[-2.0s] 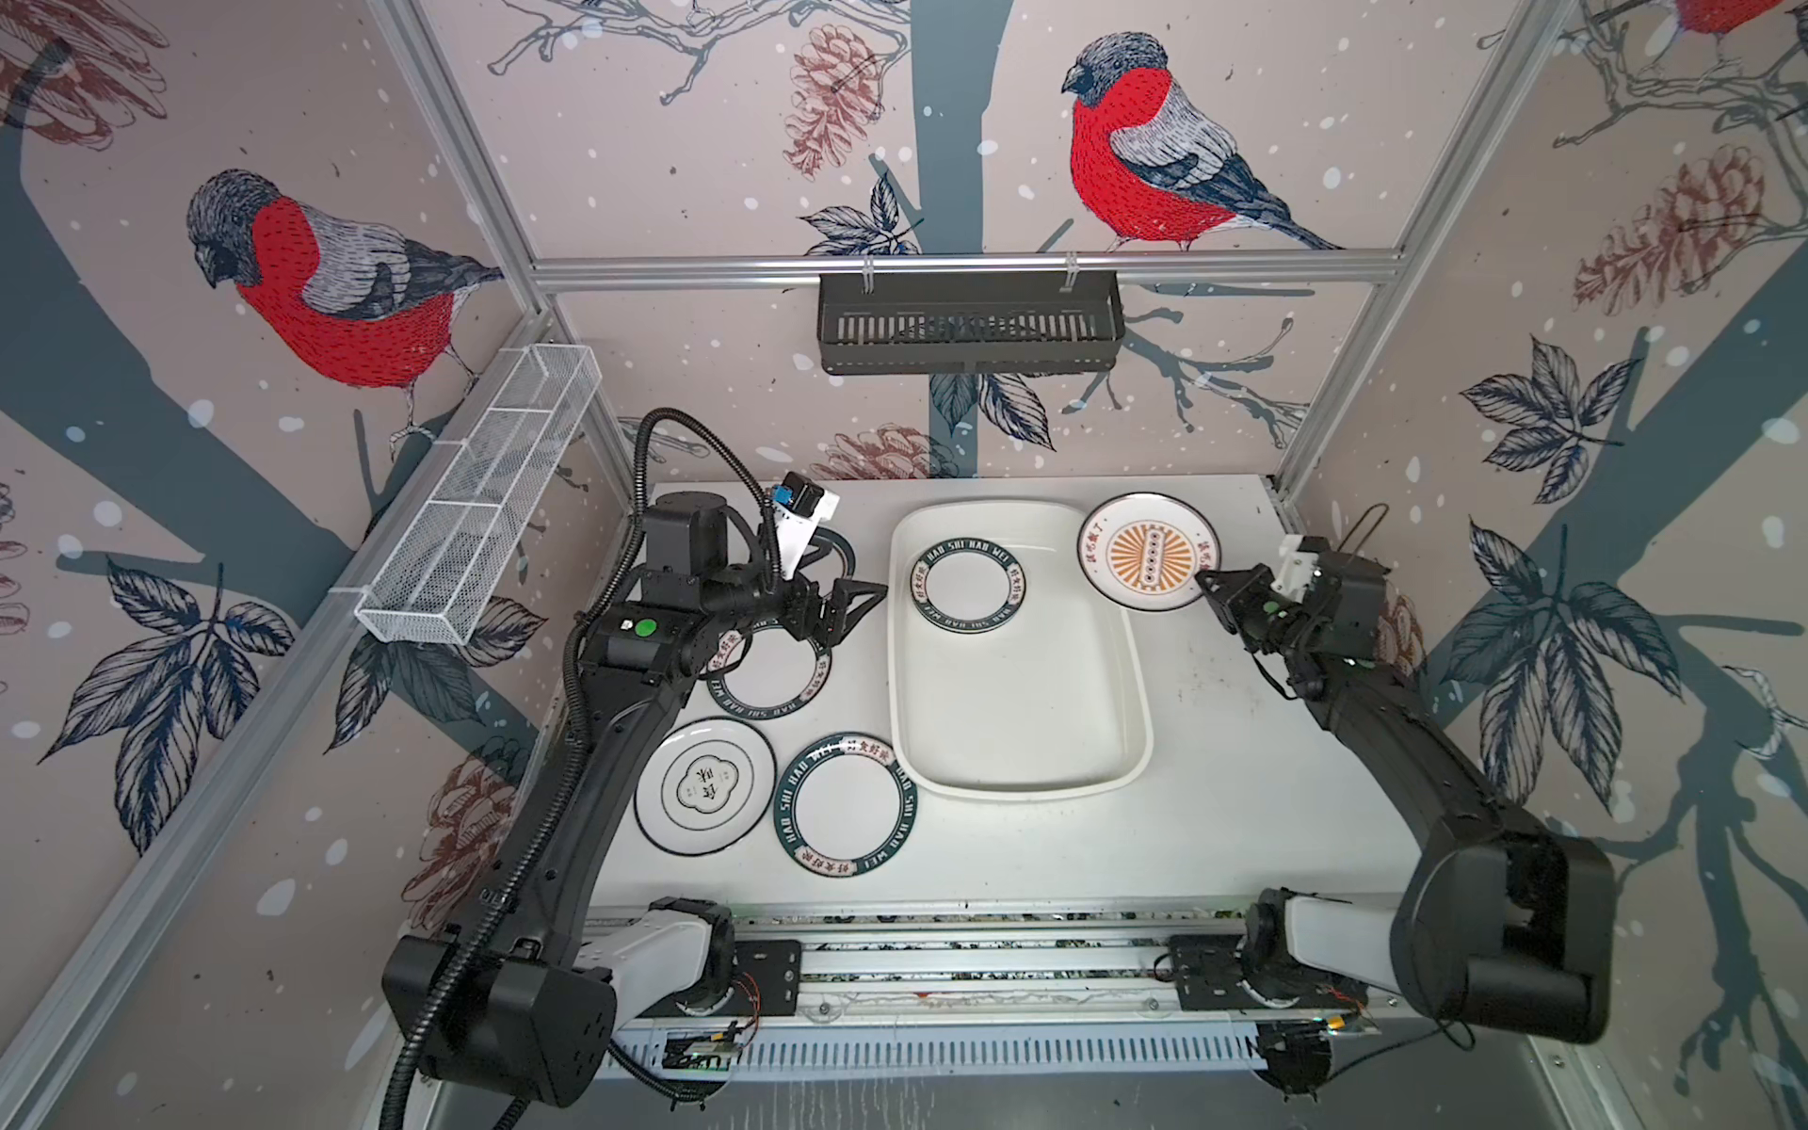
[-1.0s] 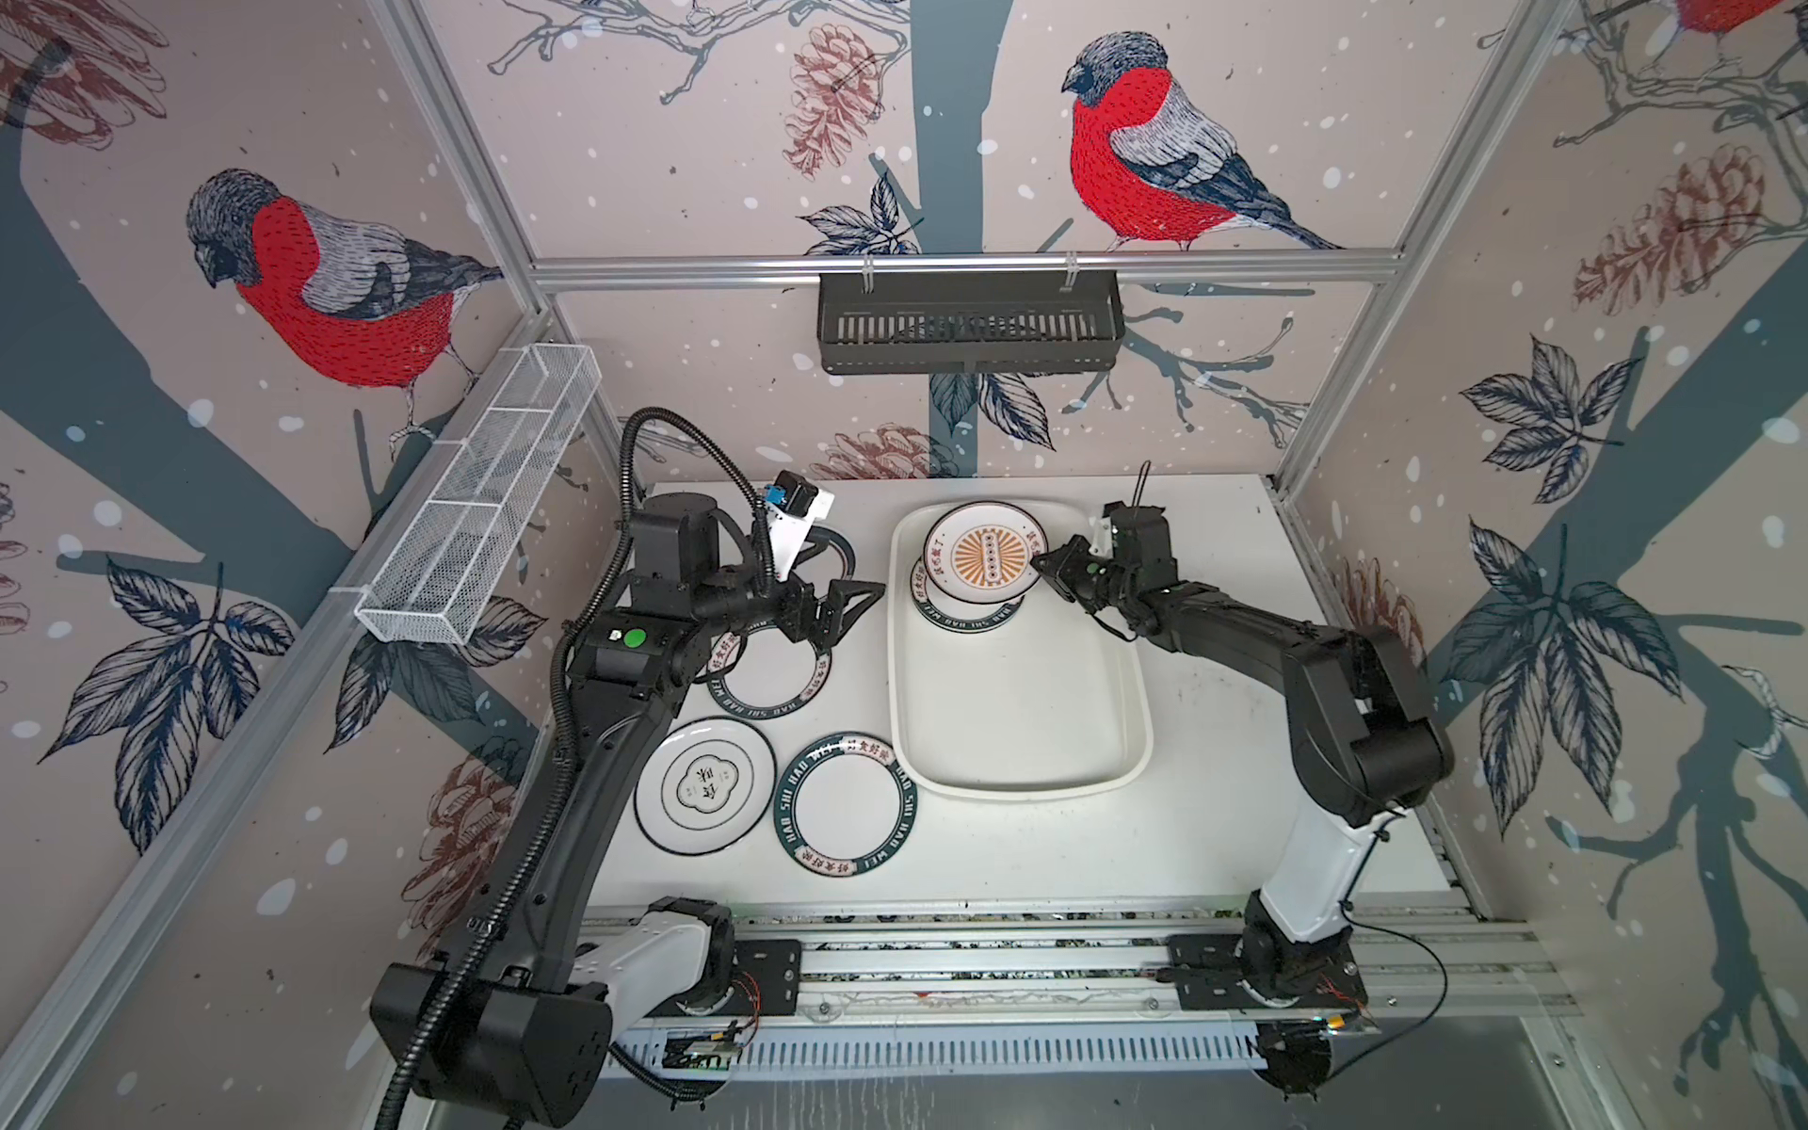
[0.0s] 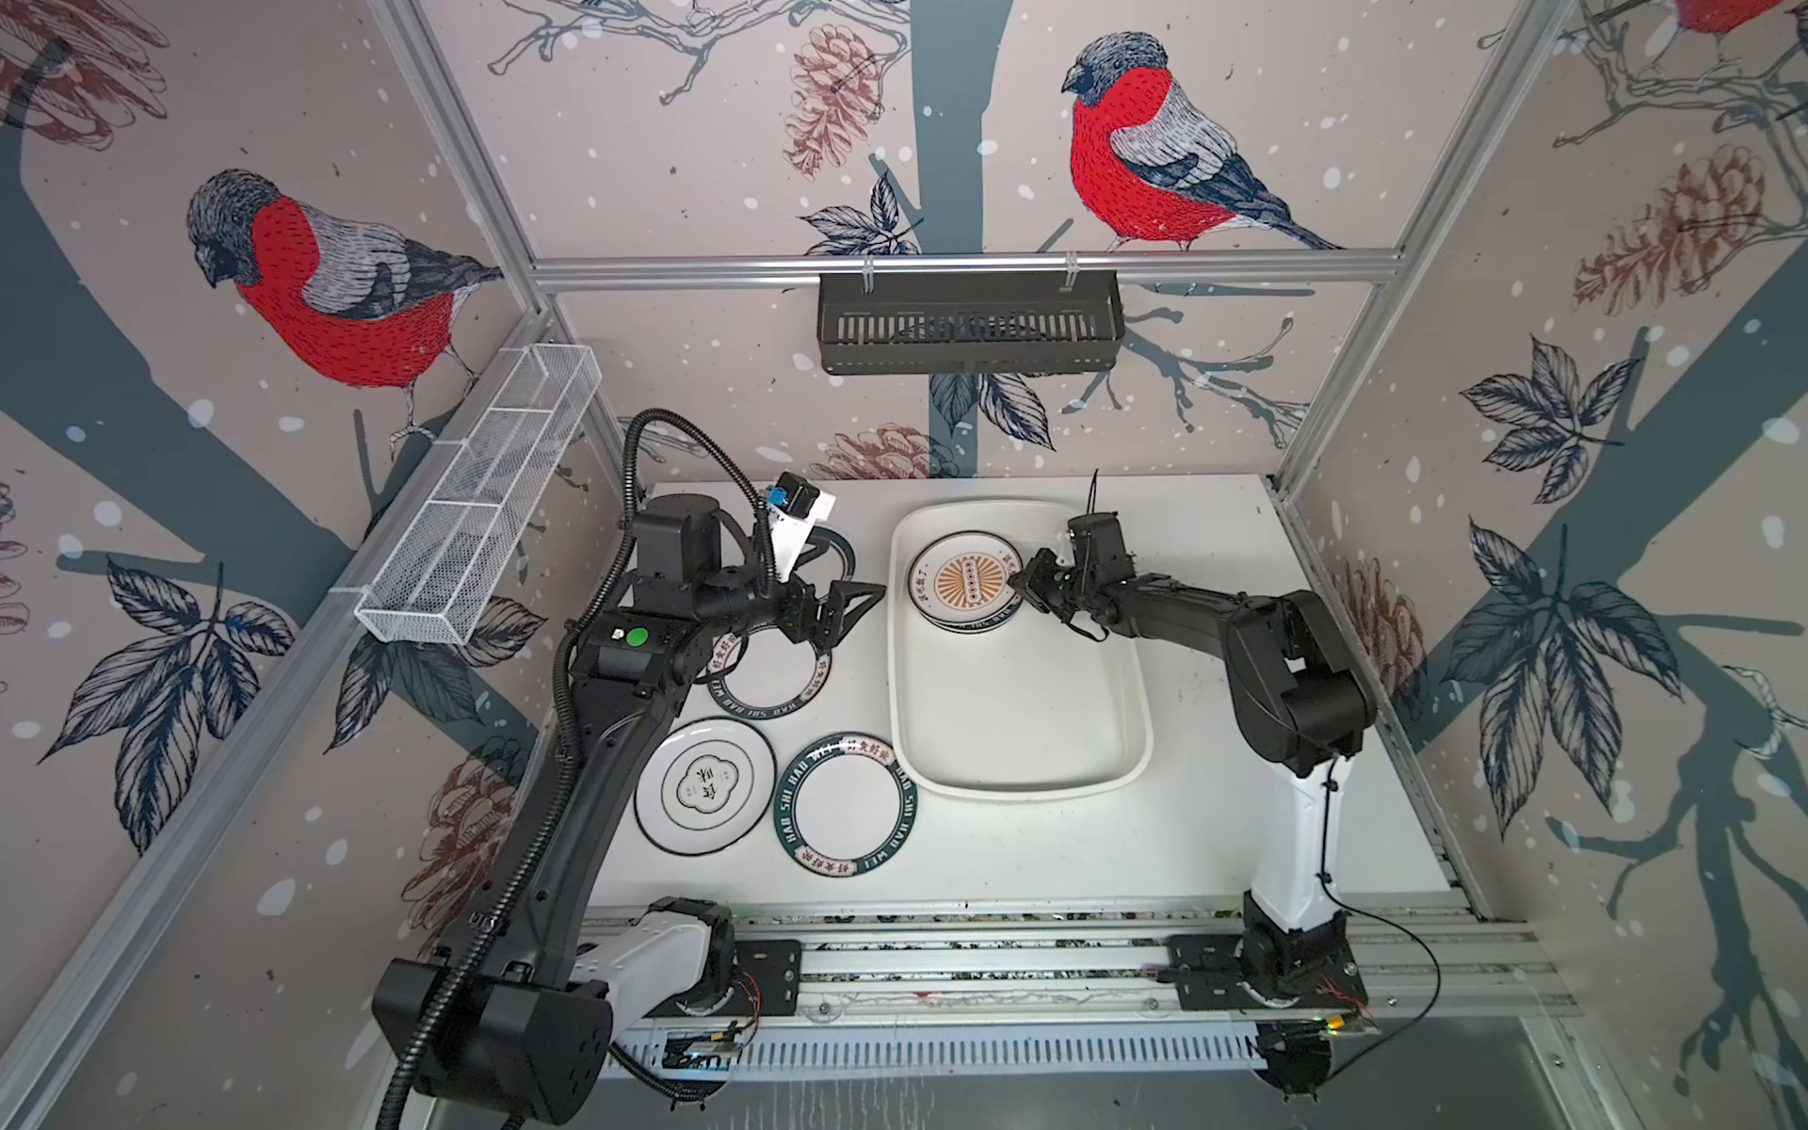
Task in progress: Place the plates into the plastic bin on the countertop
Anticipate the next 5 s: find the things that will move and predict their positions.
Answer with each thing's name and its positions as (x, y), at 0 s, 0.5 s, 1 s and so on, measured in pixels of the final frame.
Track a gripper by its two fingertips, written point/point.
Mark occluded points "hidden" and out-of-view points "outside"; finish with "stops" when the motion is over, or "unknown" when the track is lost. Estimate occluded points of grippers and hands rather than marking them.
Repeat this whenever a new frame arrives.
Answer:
robot's left gripper: (830, 544)/(882, 588) (831, 545)/(883, 589) (831, 542)/(883, 586) (832, 542)/(883, 586) (831, 543)/(883, 587) (831, 546)/(883, 590) (813, 546)/(871, 583) (796, 604)/(858, 612) (826, 670)/(877, 670) (857, 690)/(898, 687) (802, 634)/(862, 658)
robot's right gripper: (1012, 576)/(1013, 577) (1010, 569)/(1021, 579) (1013, 571)/(1029, 584) (1019, 571)/(1036, 583) (1015, 574)/(1031, 586) (1011, 575)/(1027, 586) (1028, 559)/(1043, 571) (1031, 587)/(1044, 593) (1021, 632)/(1030, 633) (997, 670)/(1004, 668) (956, 753)/(967, 748)

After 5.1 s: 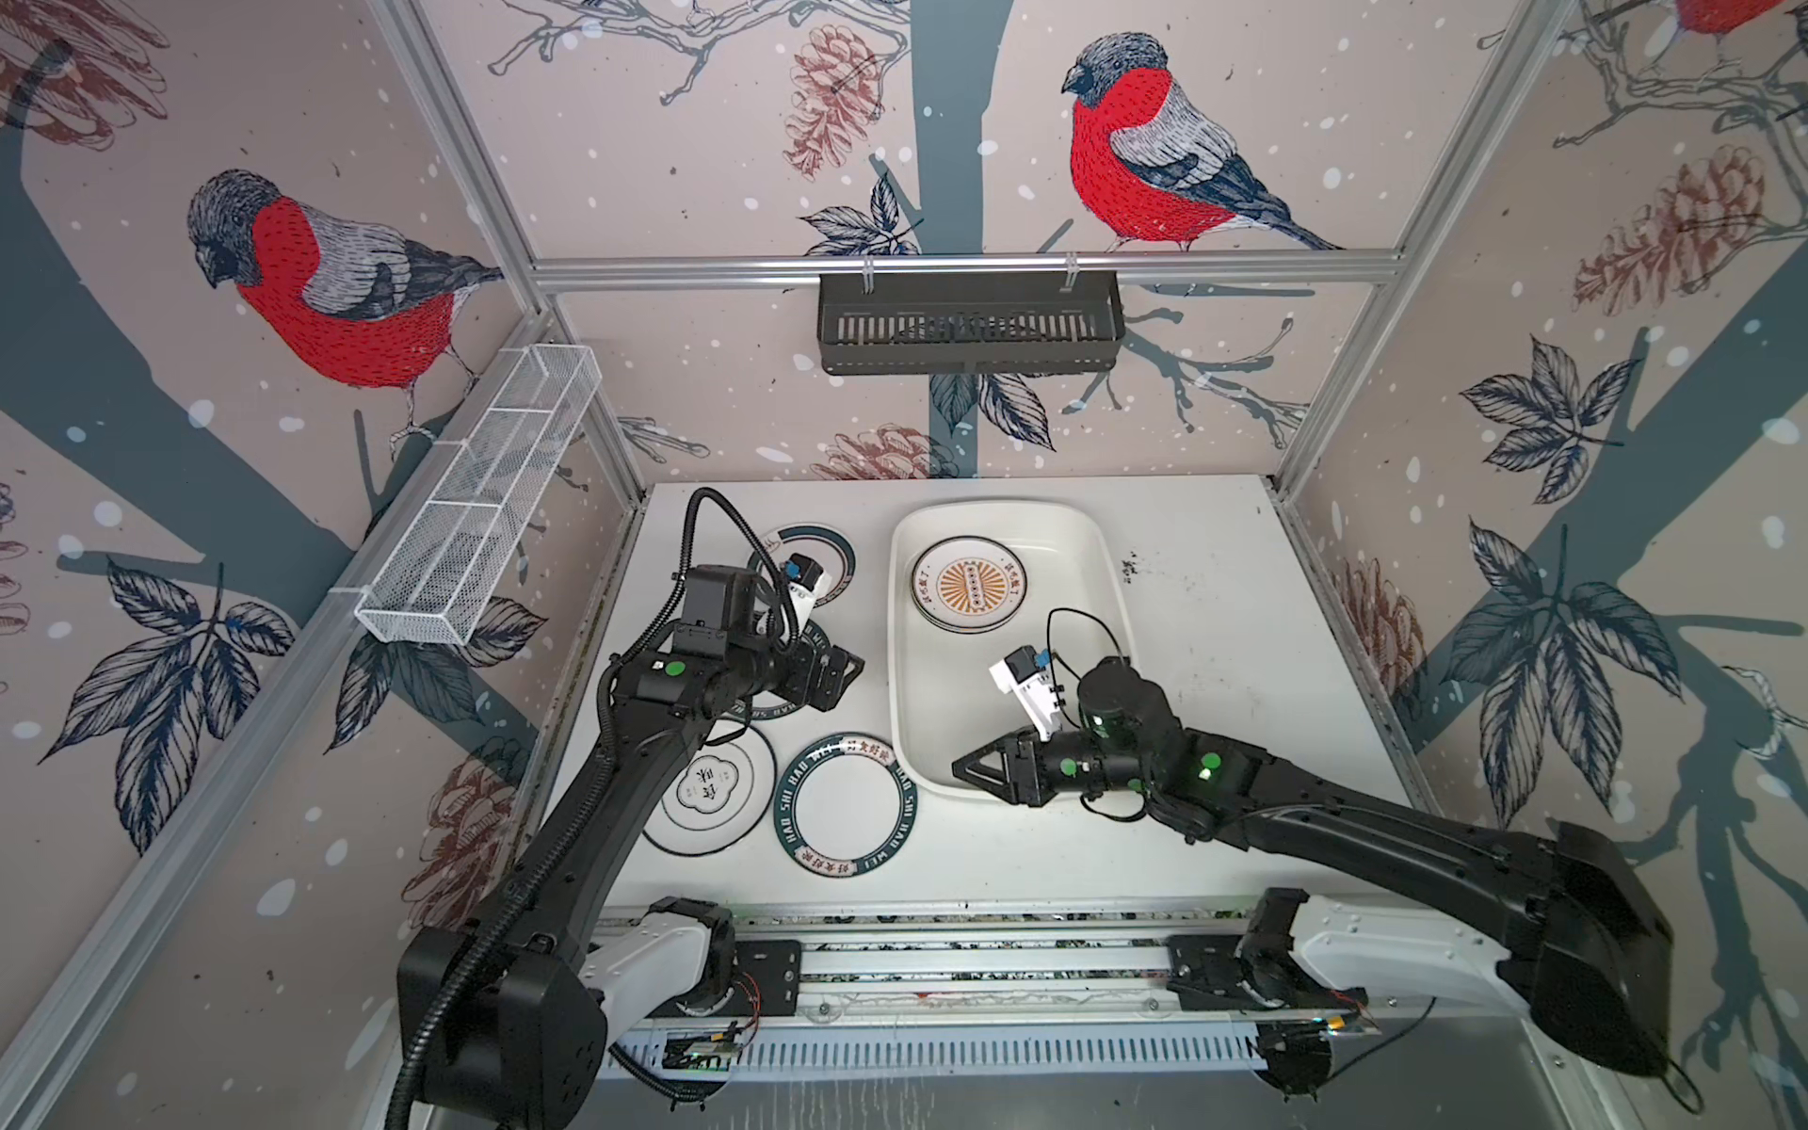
robot's left gripper: (802, 638)/(861, 665) (801, 692)/(847, 731) (813, 715)/(839, 749) (804, 733)/(829, 767) (805, 743)/(829, 776) stops
robot's right gripper: (954, 766)/(965, 761) (937, 805)/(949, 802) (970, 766)/(981, 761) (955, 862)/(969, 857) (937, 843)/(954, 841) (952, 817)/(969, 816) (946, 840)/(961, 837) (946, 865)/(961, 867) (936, 841)/(948, 846) (916, 835)/(926, 840) (938, 843)/(949, 848)

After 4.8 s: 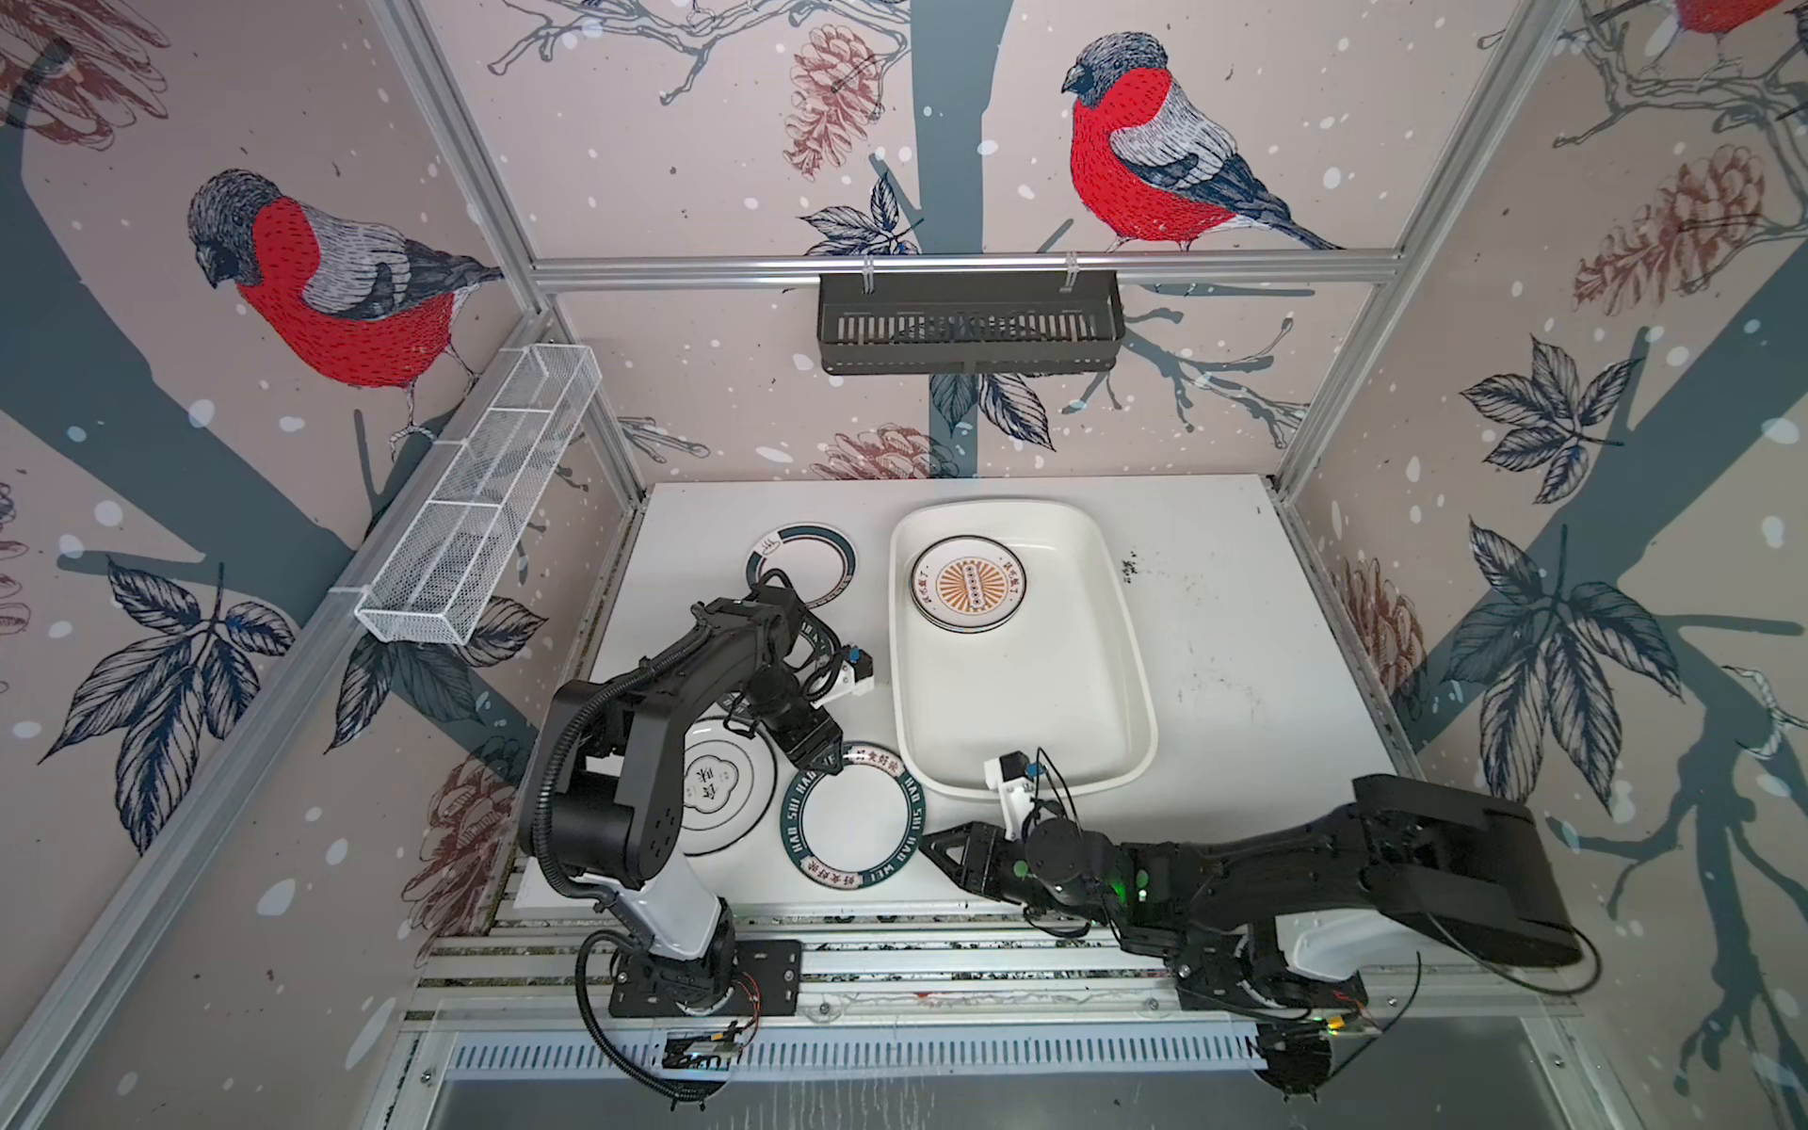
robot's right gripper: (919, 841)/(930, 846) (958, 869)/(969, 875) (946, 865)/(956, 872) (935, 862)/(945, 869) (924, 862)/(932, 868) (917, 856)/(924, 862) (915, 856)/(922, 862) (918, 855)/(925, 862) (912, 856)/(918, 862) stops

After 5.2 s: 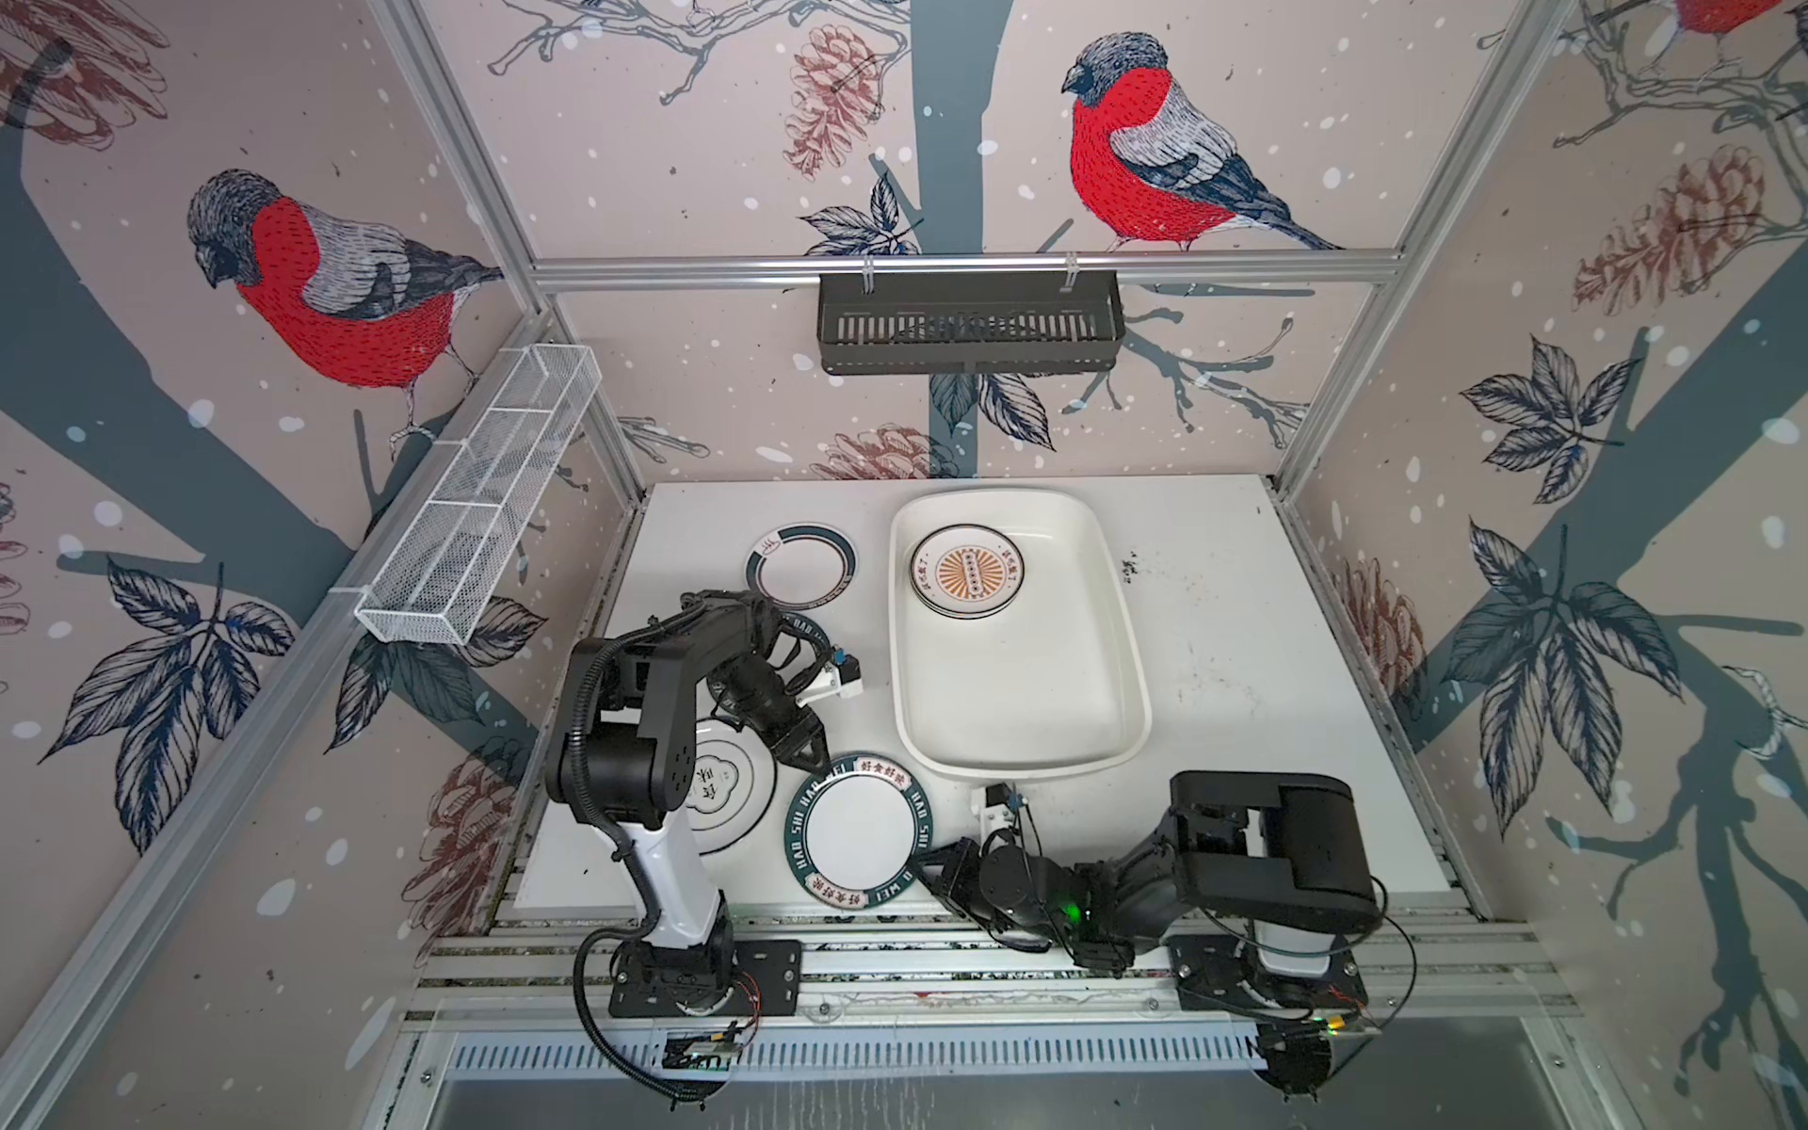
green-rimmed lettered plate: (859, 831) (856, 828) (849, 832) (838, 843) (809, 842) (815, 777) (898, 661) (1001, 634) (1002, 666) (998, 677) (992, 688)
robot's left gripper: (818, 762)/(827, 774) (808, 706)/(823, 725) (799, 634)/(823, 663) (786, 604)/(821, 629) (747, 524)/(795, 547) (711, 468)/(767, 487) (739, 502)/(789, 521) (766, 513)/(813, 535) (776, 520)/(821, 542) (791, 522)/(836, 546) (799, 525)/(843, 549)
robot's right gripper: (907, 859)/(908, 860) (905, 856)/(906, 857) (899, 857)/(900, 858) (895, 869)/(897, 870) (867, 865)/(869, 866) (861, 804)/(862, 804) (974, 658)/(975, 659) (1057, 648)/(1059, 649) (1055, 670)/(1056, 671) (1050, 676)/(1052, 677) (1044, 684)/(1046, 684)

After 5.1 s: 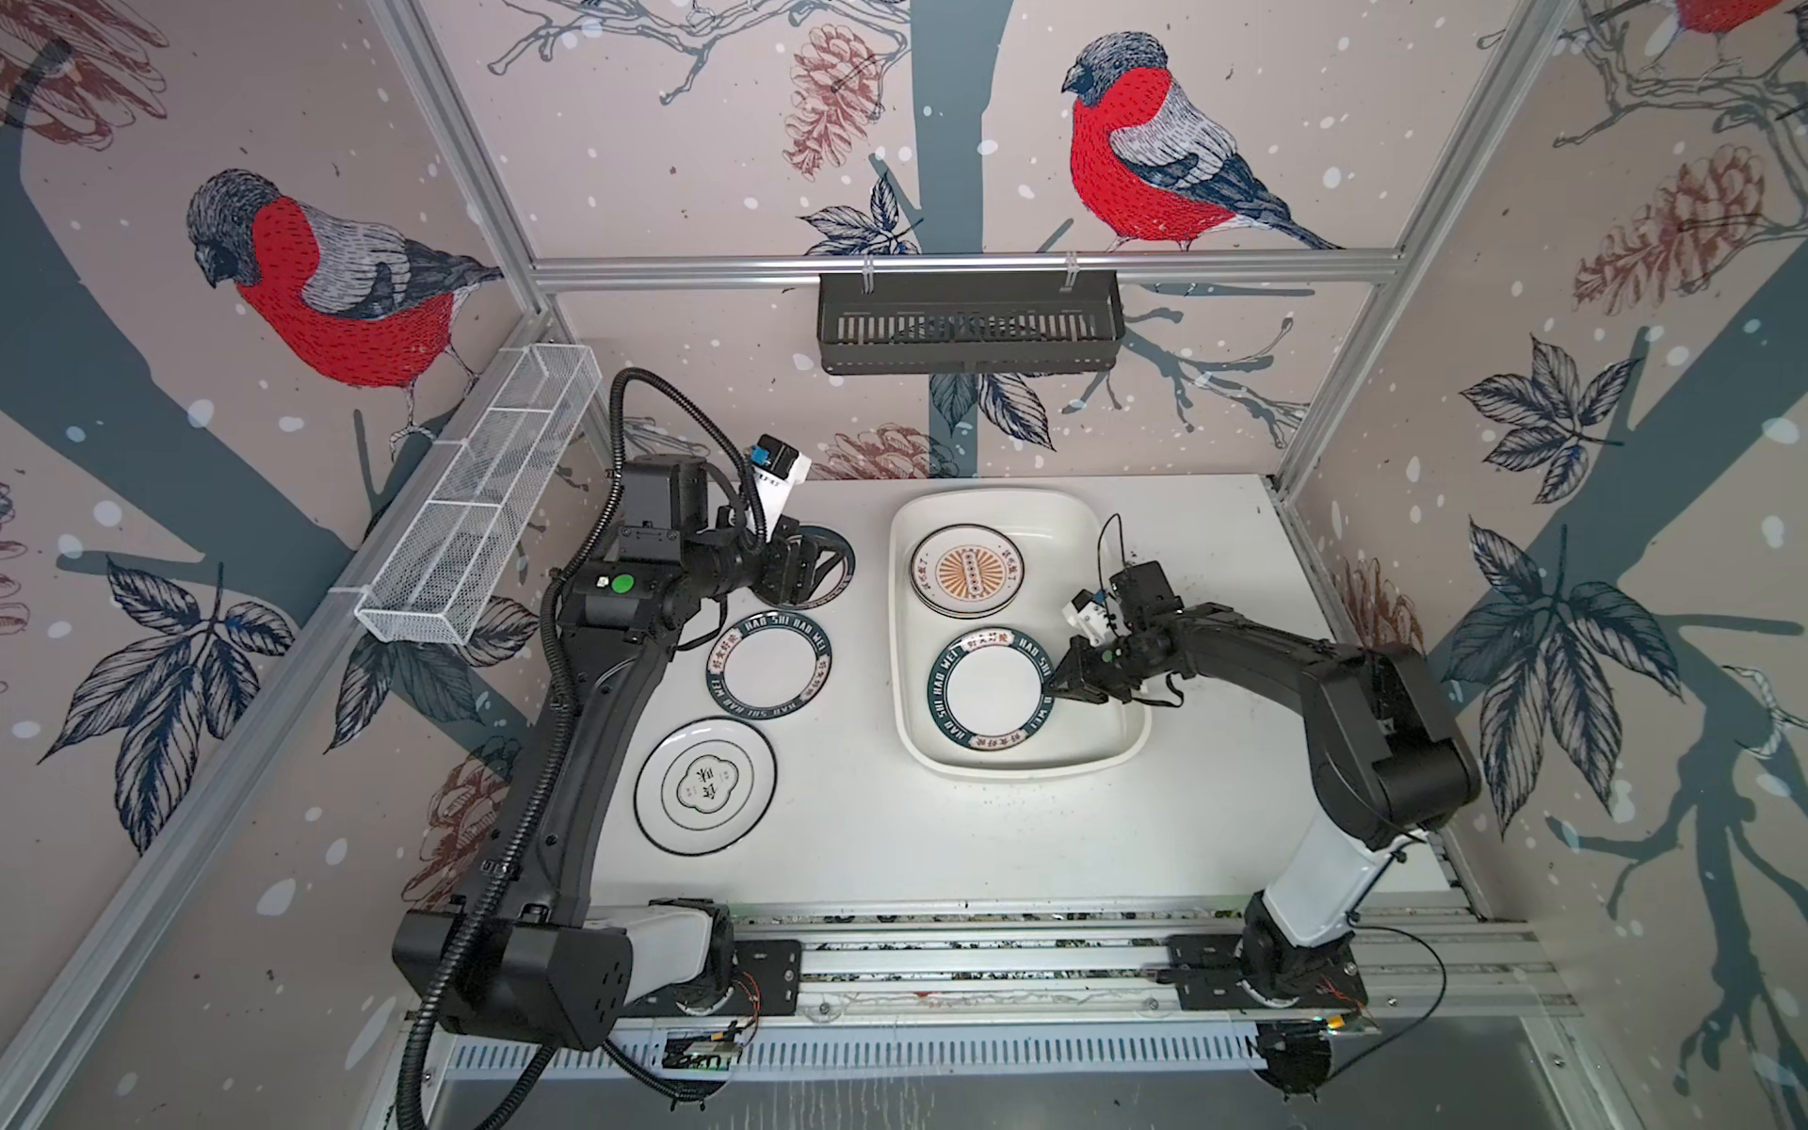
robot's left gripper: (799, 525)/(843, 549) (801, 522)/(845, 548) (790, 534)/(846, 556) (761, 542)/(829, 553) (749, 596)/(813, 599) (753, 585)/(810, 583) (686, 626)/(745, 613) (678, 654)/(730, 637) (702, 666)/(744, 652) (720, 667)/(754, 655) (737, 660)/(765, 650)
robot's right gripper: (1043, 684)/(1046, 685) (1042, 688)/(1046, 690) (1041, 685)/(1050, 688) (1050, 654)/(1065, 658) (1057, 622)/(1071, 623) (1089, 659)/(1102, 659) stops

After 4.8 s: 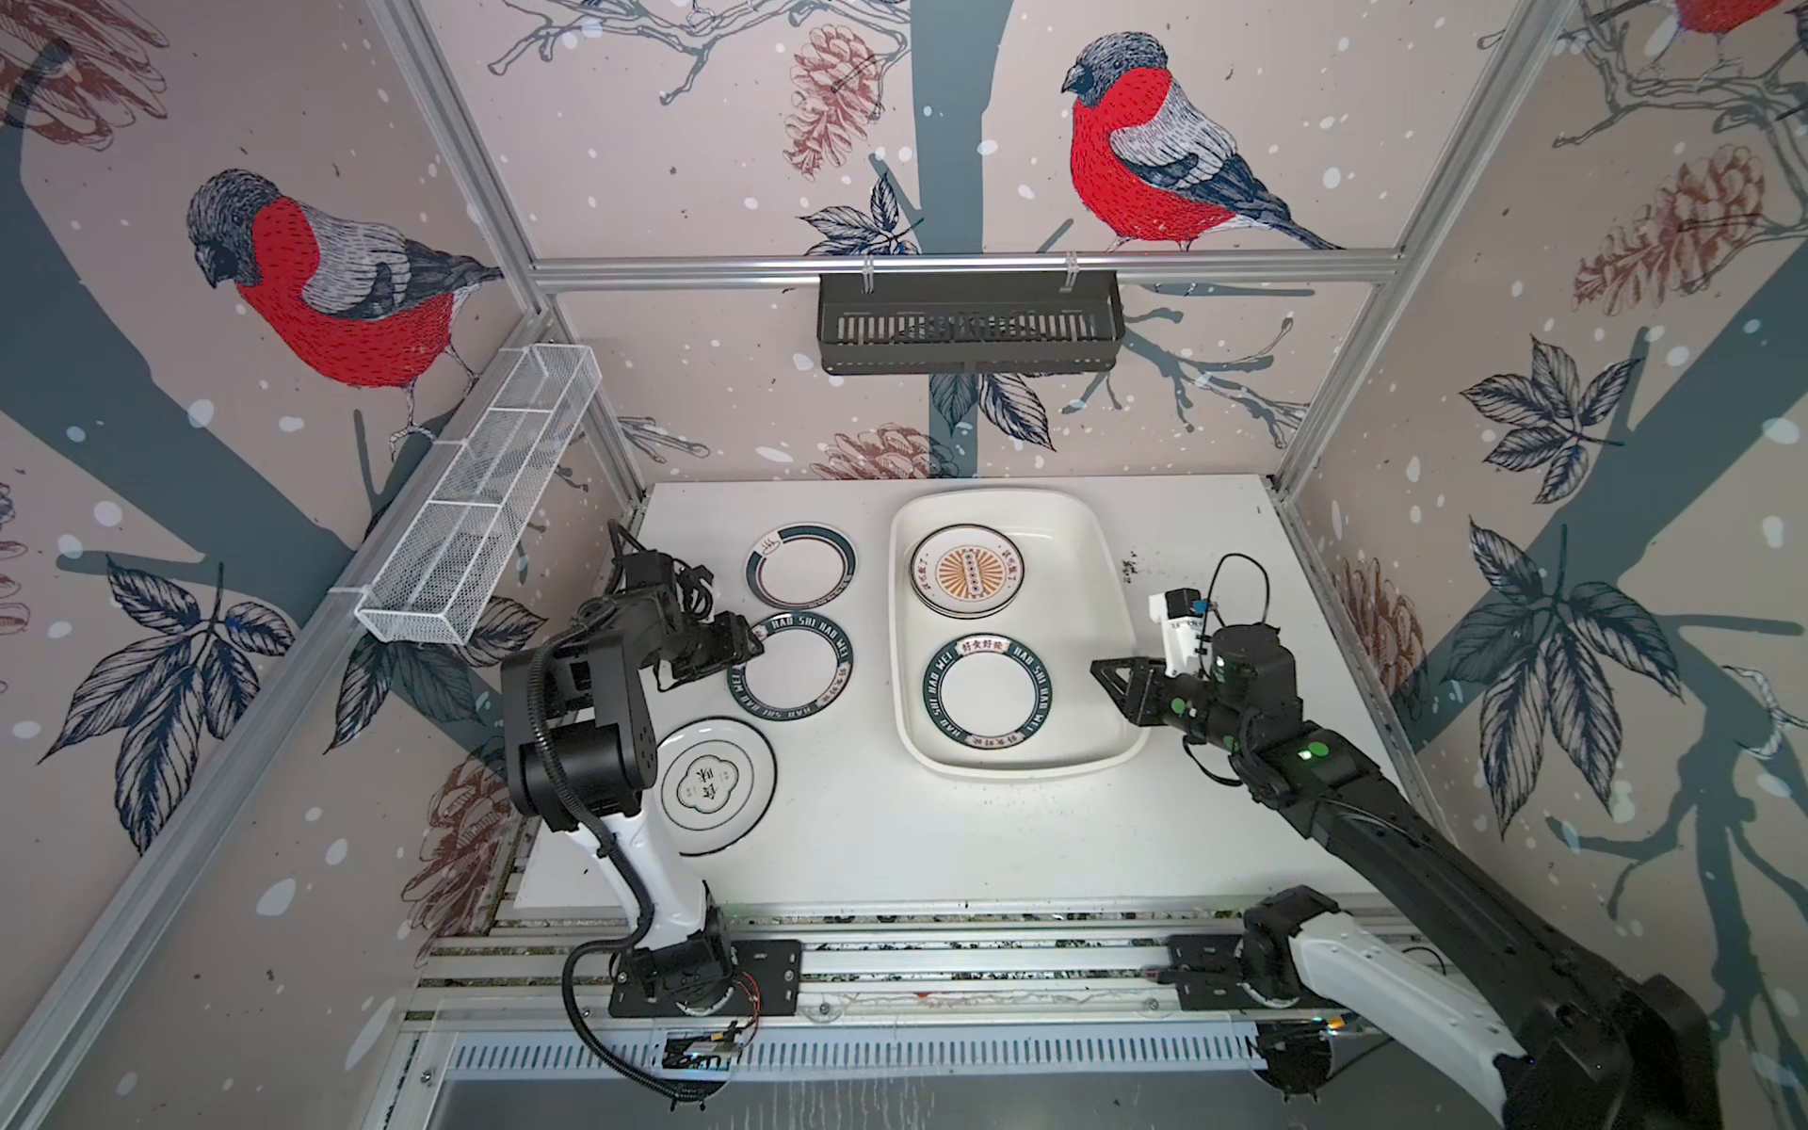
green-rimmed lettered plate: (788, 664) (803, 667) (814, 667) (828, 667) (832, 669) (833, 663) (826, 647) (813, 619) (815, 582) (833, 559) (873, 557)
robot's left gripper: (731, 660)/(762, 649) (745, 662)/(770, 653) (759, 665)/(775, 660) (773, 669)/(784, 664) (781, 668)/(785, 666) (784, 656)/(786, 656) (771, 641)/(774, 640) (757, 611)/(758, 610) (747, 569)/(749, 568) (773, 545)/(775, 545) (819, 541)/(821, 541)
robot's right gripper: (1093, 664)/(1103, 665) (1092, 662)/(1101, 663) (1092, 662)/(1100, 663) (1090, 665)/(1098, 666) (1088, 668)/(1096, 669) (1088, 668)/(1095, 669) (1086, 665)/(1095, 666) (1081, 663)/(1093, 665) (1070, 654)/(1083, 656) (1015, 633)/(1025, 631) (976, 614)/(985, 610)

